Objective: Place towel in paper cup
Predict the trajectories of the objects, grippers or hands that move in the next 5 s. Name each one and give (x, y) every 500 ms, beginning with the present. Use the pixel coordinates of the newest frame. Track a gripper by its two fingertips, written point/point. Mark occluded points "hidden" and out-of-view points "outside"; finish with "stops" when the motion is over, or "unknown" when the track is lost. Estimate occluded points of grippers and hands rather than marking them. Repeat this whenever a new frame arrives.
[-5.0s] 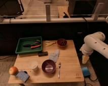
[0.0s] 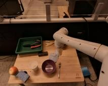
robot's right gripper: (59, 54)/(54, 45) (58, 54)/(53, 45) (57, 55)/(52, 46) (56, 56)/(51, 48) (56, 58)/(51, 49) (56, 59)/(51, 51) (55, 59)/(51, 51) (55, 60)/(51, 52) (55, 60)/(51, 52) (55, 60)/(51, 52) (54, 58)/(51, 53)

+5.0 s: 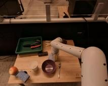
gray cloth towel: (53, 56) (52, 56) (50, 56) (49, 56) (47, 55) (46, 55) (44, 55) (42, 54) (41, 54) (40, 53) (39, 53)
robot's right gripper: (54, 58)/(51, 53) (54, 58)/(51, 52) (52, 53)/(51, 52) (50, 53)/(49, 51) (48, 52)/(47, 51) (45, 51)/(45, 51) (44, 51)/(43, 51) (42, 51)/(41, 51) (40, 52)/(39, 51) (39, 51)/(39, 50) (38, 50)/(37, 49)

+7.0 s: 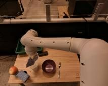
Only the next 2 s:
gray cloth towel: (32, 61) (32, 62) (33, 64) stops
robot's right gripper: (34, 59)/(27, 56) (36, 61)/(24, 55) stops

